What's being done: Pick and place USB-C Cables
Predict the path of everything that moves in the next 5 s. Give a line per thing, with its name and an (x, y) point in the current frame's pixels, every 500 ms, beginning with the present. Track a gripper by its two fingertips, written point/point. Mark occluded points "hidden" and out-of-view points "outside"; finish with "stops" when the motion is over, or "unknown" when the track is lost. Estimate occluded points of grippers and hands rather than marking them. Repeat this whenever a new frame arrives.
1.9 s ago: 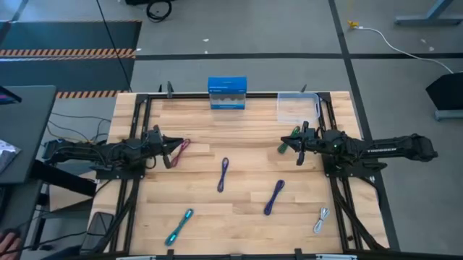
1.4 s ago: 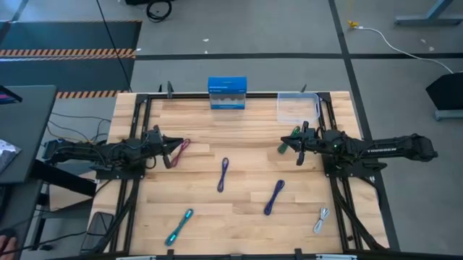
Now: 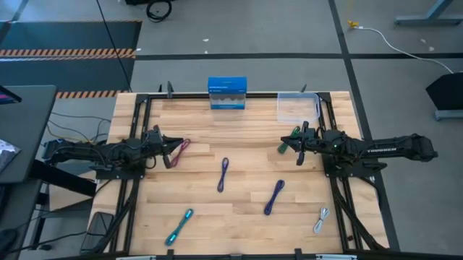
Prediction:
robot's left gripper: (183, 139)/(184, 140) (183, 139)/(184, 140) (183, 139)/(184, 140) (183, 139)/(184, 140) (183, 139)/(184, 140) (183, 138)/(184, 140) (183, 139)/(184, 146) (181, 130)/(183, 138) (193, 126)/(195, 133) (204, 125)/(204, 132) (206, 121)/(207, 129)
robot's right gripper: (281, 138)/(281, 137) (281, 138)/(281, 137) (281, 138)/(281, 137) (281, 138)/(281, 137) (283, 133)/(283, 132) (286, 127)/(286, 126) (272, 141)/(274, 134) (266, 128)/(268, 117) (284, 133)/(282, 123) (289, 144)/(284, 133) (289, 146)/(285, 134)

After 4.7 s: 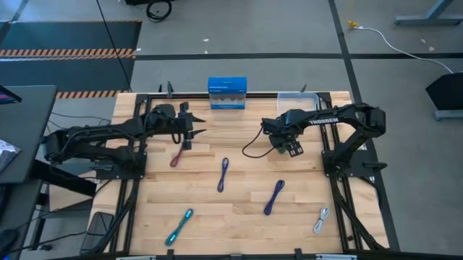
green coiled cable: (289, 140) (289, 140) (289, 140) hidden hidden hidden (297, 102) (300, 103) (301, 108) (297, 113) hidden
robot's right gripper: (290, 145)/(286, 134) (289, 145)/(285, 134) (289, 145)/(286, 138) (286, 143)/(285, 140) (284, 142)/(284, 141) (277, 125)/(277, 124) (284, 103)/(285, 102) (297, 104)/(297, 103) (298, 109)/(298, 108) (297, 110)/(298, 106) (279, 125)/(279, 120)

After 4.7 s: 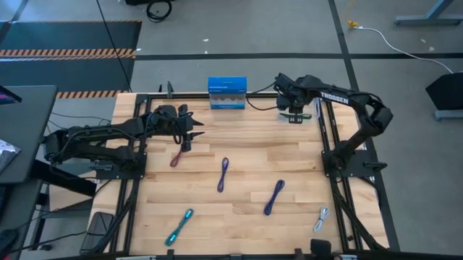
purple coiled cable: (274, 197) (274, 197) (274, 197) (274, 197) (274, 197) (273, 196) hidden hidden hidden hidden (300, 106)
robot's right gripper: (293, 110)/(293, 105) (272, 143)/(270, 138) (269, 185)/(265, 177) (277, 200)/(272, 192) (277, 201)/(272, 193) (275, 196)/(272, 190) (271, 183)/(270, 182) (263, 154)/(263, 153) (267, 122)/(267, 121) (289, 108)/(289, 107) (303, 108)/(304, 107)

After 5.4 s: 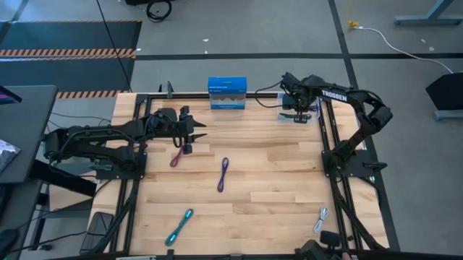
robot's left gripper: (206, 126)/(207, 134) (206, 126)/(207, 134) (206, 126)/(207, 134) (205, 127)/(206, 135) (205, 128)/(206, 135) (204, 130)/(205, 138) (206, 138)/(206, 145) stops
robot's right gripper: (300, 109)/(300, 108) (298, 112)/(298, 109) (297, 112)/(299, 105) (293, 142)/(292, 134) (297, 178)/(293, 170) (311, 206)/(305, 199) (322, 228)/(315, 221) (323, 232)/(317, 224) (324, 228)/(318, 220) (322, 222)/(321, 220) (304, 205)/(304, 203)

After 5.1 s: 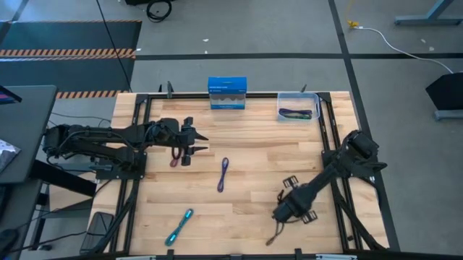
robot's left gripper: (208, 140)/(208, 147) (208, 140)/(207, 148) (207, 141)/(207, 148) (207, 141)/(207, 148) (207, 144)/(206, 151) (206, 144)/(206, 152) (195, 128)/(199, 135) (186, 126)/(190, 131) (177, 130)/(181, 134) (175, 131)/(180, 135) (173, 134)/(178, 137)
robot's right gripper: (300, 200)/(299, 198) (278, 174)/(278, 172) (279, 134)/(279, 132) (288, 106)/(288, 105) (292, 103)/(292, 102) (290, 104)/(292, 98) (278, 102)/(282, 96) (254, 117)/(257, 111) (236, 137)/(237, 129) (235, 142)/(236, 134) (236, 141)/(237, 132)

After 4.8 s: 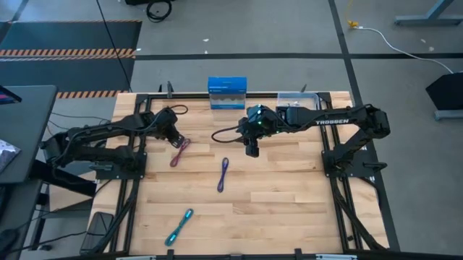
pink coiled cable: (180, 152) (180, 152) (182, 153) (183, 154) (184, 155) (184, 155) (184, 155) (187, 152) (191, 150) (197, 146) (211, 140)
robot's left gripper: (173, 132)/(178, 135) (174, 145)/(179, 148) (174, 149)/(180, 153) (180, 152)/(186, 156) (183, 154)/(189, 159) (181, 149)/(187, 154) (180, 150)/(186, 156) (183, 152)/(185, 153) (186, 153)/(186, 153) (198, 145)/(198, 146) (215, 139)/(216, 140)

